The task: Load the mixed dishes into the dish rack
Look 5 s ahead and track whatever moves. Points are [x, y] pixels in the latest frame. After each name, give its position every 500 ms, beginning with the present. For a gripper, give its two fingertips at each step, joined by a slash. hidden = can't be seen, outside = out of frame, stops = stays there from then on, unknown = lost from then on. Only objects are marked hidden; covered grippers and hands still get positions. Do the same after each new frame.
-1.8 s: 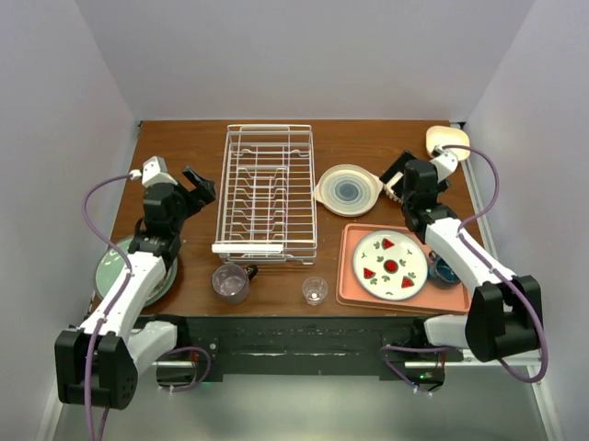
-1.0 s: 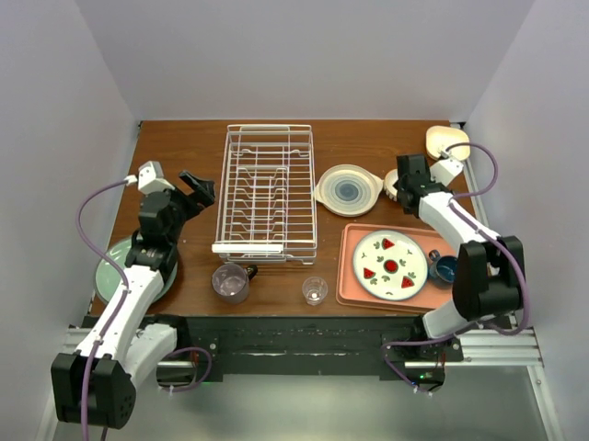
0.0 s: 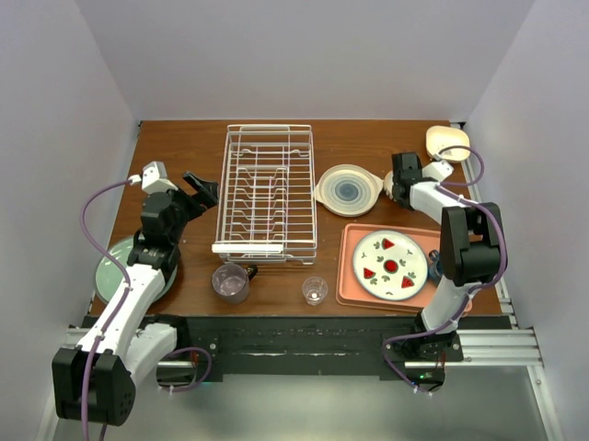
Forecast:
small white striped bowl: [399, 186] [373, 159] [346, 132] [322, 117] [305, 126] [288, 135] [272, 142] [262, 142] [258, 147] stops
robot's left gripper: [190, 196]/[215, 184] [190, 196]/[215, 184] [191, 197]/[216, 185] [196, 207]/[221, 194] [219, 213]/[244, 206] [223, 213]/[240, 210] stops
robot's right gripper: [410, 197]/[414, 200] [419, 196]/[419, 197] [411, 145]/[411, 145] [338, 104]/[338, 104] [311, 110]/[311, 110] [292, 119]/[292, 119] [283, 125]/[283, 125] [271, 132]/[271, 132] [263, 142]/[263, 142] [261, 150]/[262, 147] [261, 157]/[263, 153]

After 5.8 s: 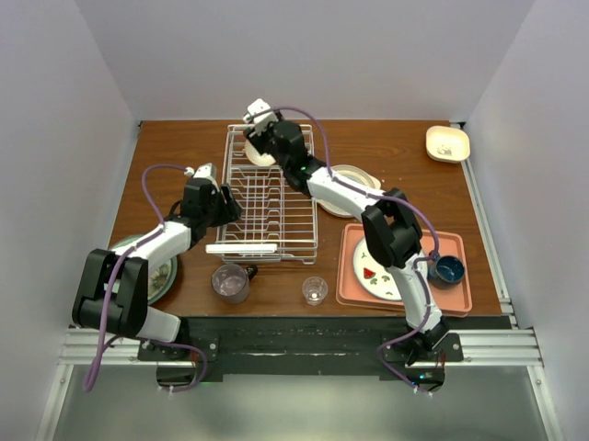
robot's right gripper: [256, 132]/[271, 120] [275, 139]/[288, 133] [278, 141]/[281, 140] [277, 139]/[278, 139] [269, 143]/[269, 143] [271, 150]/[272, 150] [265, 158]/[267, 155] [255, 166]/[259, 157] [251, 169]/[259, 154] [259, 135]/[279, 121] [263, 148]/[277, 140]

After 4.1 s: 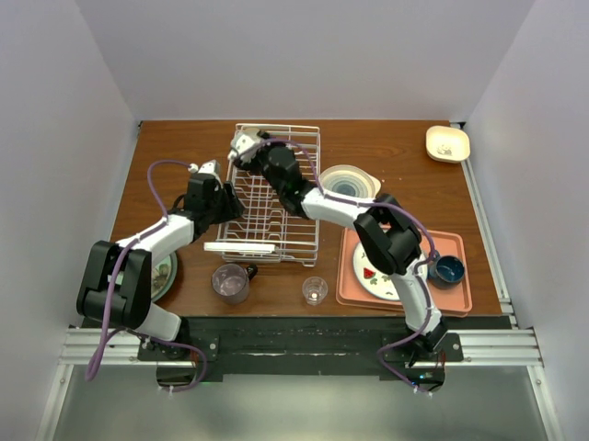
small white striped bowl: [252, 146] [253, 147] [253, 147] [258, 148] [262, 148] [263, 147] [266, 149] [267, 149] [270, 141] [272, 134] [271, 139]
robot's left gripper: [228, 213]/[243, 209] [228, 213]/[243, 209] [222, 211]/[243, 204] [218, 160]/[241, 156] [232, 145]/[249, 149] [249, 130]/[254, 132] [252, 133]/[256, 135] [256, 137]/[256, 137] [250, 126]/[250, 126] [258, 117]/[258, 117] [258, 118]/[258, 118]
robot's right gripper: [249, 150]/[263, 133] [261, 141]/[280, 129] [265, 146]/[272, 142] [273, 139]/[274, 139] [279, 135]/[279, 134] [276, 136]/[276, 135] [278, 140]/[279, 139] [278, 141]/[283, 139] [264, 130]/[286, 121] [314, 124]/[338, 121] [335, 121]/[359, 121]

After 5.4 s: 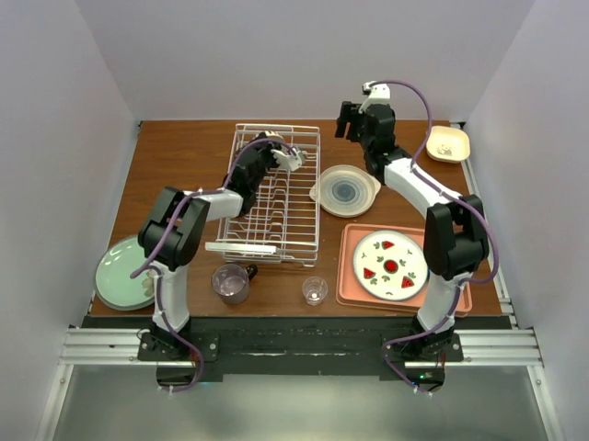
small white striped bowl: [271, 145] [271, 145] [274, 144] [277, 142] [282, 140] [281, 145] [280, 151] [280, 149] [280, 147] [276, 147] [272, 146]
robot's left gripper: [264, 133]/[264, 133] [265, 136]/[265, 137] [265, 127]/[265, 128] [268, 118]/[268, 118] [270, 123]/[273, 126] [271, 115]/[278, 125] [269, 114]/[279, 131] [271, 130]/[279, 145] [269, 131]/[274, 139] [269, 127]/[270, 129] [262, 128]/[263, 130]
robot's right gripper: [338, 121]/[362, 121] [316, 128]/[335, 123] [281, 141]/[295, 131] [284, 138]/[293, 133] [292, 138]/[297, 135] [288, 143]/[293, 140] [290, 147]/[295, 144] [291, 144]/[296, 141] [290, 144]/[295, 141] [284, 143]/[298, 136] [290, 145]/[313, 134]

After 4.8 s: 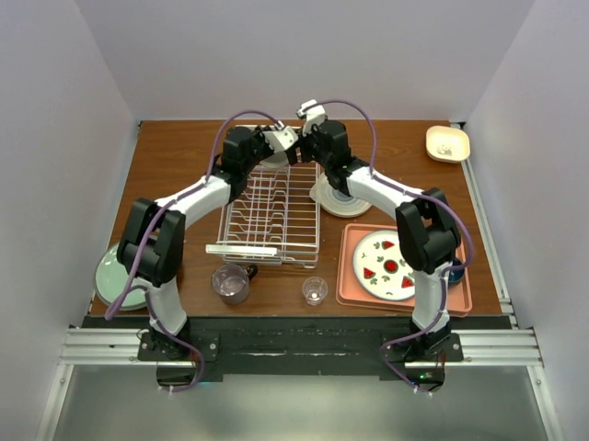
small white striped bowl: [273, 151] [270, 140] [268, 132] [270, 135] [271, 140] [269, 142] [265, 146] stops
robot's left gripper: [262, 133]/[263, 134] [266, 118]/[267, 120] [251, 119]/[252, 121] [255, 116]/[256, 117] [262, 128]/[262, 130] [260, 133]/[261, 134] [256, 133]/[259, 137] [257, 137]/[261, 144] [254, 124]/[262, 132] [248, 126]/[258, 132] [248, 132]/[255, 135]
robot's right gripper: [286, 146]/[308, 136] [301, 139]/[324, 128] [343, 128]/[368, 120] [334, 130]/[359, 122] [340, 128]/[365, 121] [341, 128]/[365, 122] [340, 127]/[364, 122] [340, 125]/[364, 121] [331, 126]/[352, 121] [281, 138]/[293, 131] [281, 143]/[285, 141]

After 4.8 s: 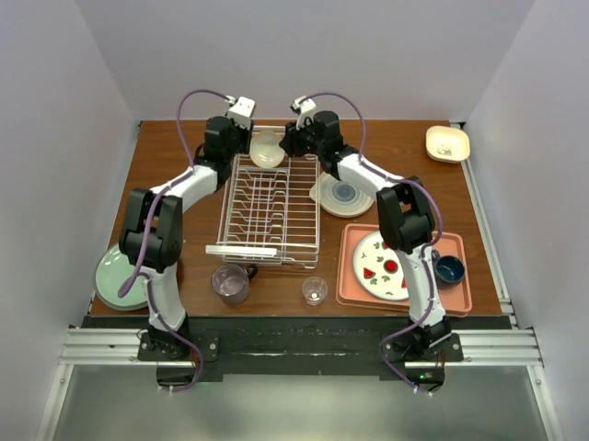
small white striped bowl: [267, 149] [268, 149] [270, 149] [273, 150] [275, 151] [272, 157] [269, 163] [265, 164] [262, 165] [259, 166] [255, 167]
white wire dish rack: [272, 196] [272, 196] [272, 196] [273, 196] [273, 196] [272, 200] [269, 205] [267, 206] [265, 208] [259, 207] [254, 205]
translucent purple mug: [232, 283] [232, 283] [232, 283] [232, 283] [232, 283] [231, 287] [231, 292] [230, 296] [229, 299] stops
robot's left gripper: [243, 129]/[251, 132] [251, 139]/[257, 141] [250, 153]/[256, 155] [255, 152]/[260, 154] [259, 155]/[262, 156] [260, 155]/[263, 156] [245, 163]/[268, 169] [229, 153]/[257, 157] [215, 176]/[238, 175] [220, 173]/[231, 173] [220, 165]/[230, 163]
robot's right gripper: [280, 144]/[286, 140] [281, 137]/[283, 136] [280, 144]/[285, 141] [287, 143]/[287, 142] [288, 143]/[289, 143] [284, 150]/[288, 148] [274, 158]/[277, 155] [275, 158]/[278, 156] [275, 158]/[277, 156] [271, 159]/[273, 156] [263, 151]/[264, 150]

